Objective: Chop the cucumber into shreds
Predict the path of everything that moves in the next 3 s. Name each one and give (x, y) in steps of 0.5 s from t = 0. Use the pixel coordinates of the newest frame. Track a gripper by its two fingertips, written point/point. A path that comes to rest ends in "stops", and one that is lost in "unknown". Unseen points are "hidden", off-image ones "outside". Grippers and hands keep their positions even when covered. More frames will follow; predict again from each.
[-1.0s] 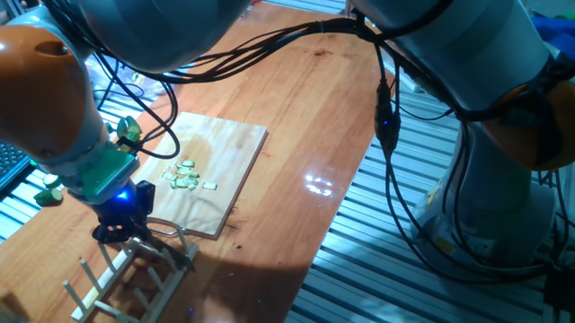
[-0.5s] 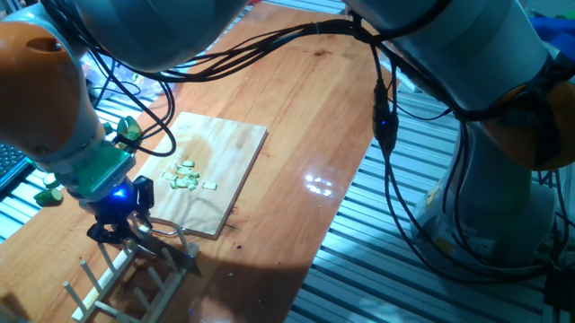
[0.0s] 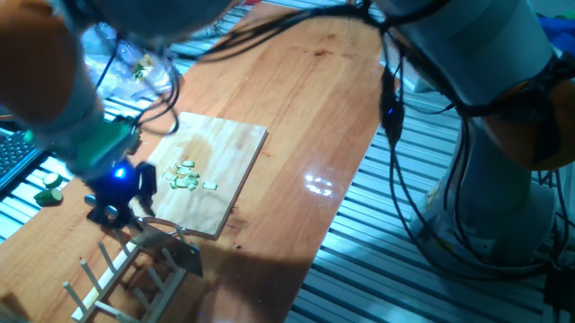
gripper: (136, 225)/(147, 213) (153, 186)/(154, 185) (168, 153)/(168, 153) (173, 148)/(173, 148) stops

